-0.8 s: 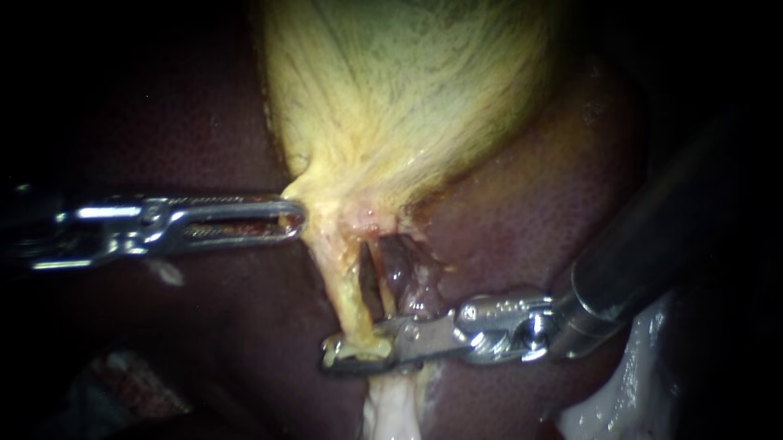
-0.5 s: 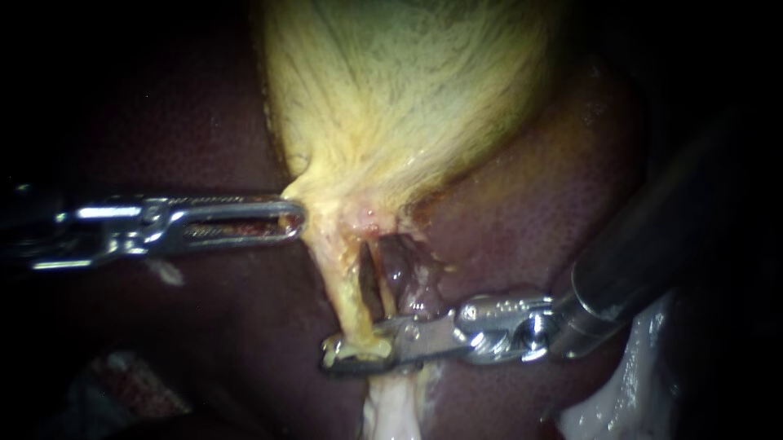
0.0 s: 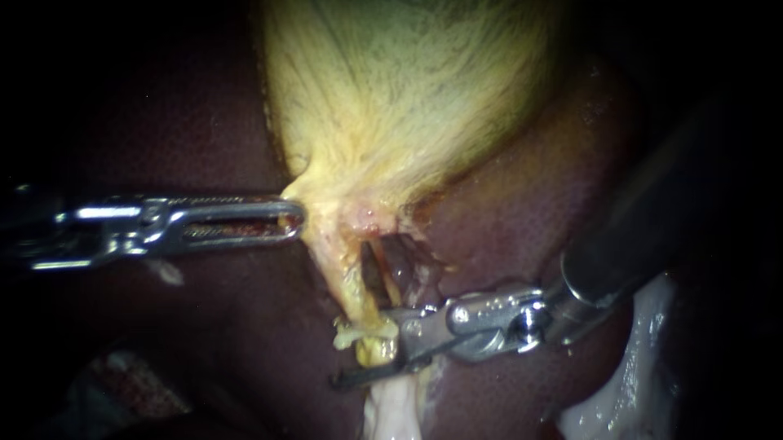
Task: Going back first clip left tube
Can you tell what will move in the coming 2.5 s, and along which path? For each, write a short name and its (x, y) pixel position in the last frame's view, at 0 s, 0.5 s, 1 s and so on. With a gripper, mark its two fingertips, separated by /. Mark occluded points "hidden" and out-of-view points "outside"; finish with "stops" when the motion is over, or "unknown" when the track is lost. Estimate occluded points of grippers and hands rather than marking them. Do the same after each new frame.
thick yellowish duct: (355, 299) (358, 299) (358, 299) (358, 298) (363, 298) (374, 302)
left gripper: (303, 213)/(302, 225) (303, 214)/(302, 226) (304, 210)/(303, 222) (306, 205)/(305, 217) (322, 204)/(321, 216) (360, 211)/(358, 222)
right gripper: (345, 319)/(333, 384) (360, 297)/(342, 367) (406, 279)/(398, 355) (448, 260)/(447, 339) (472, 247)/(471, 328) (478, 246)/(476, 328)

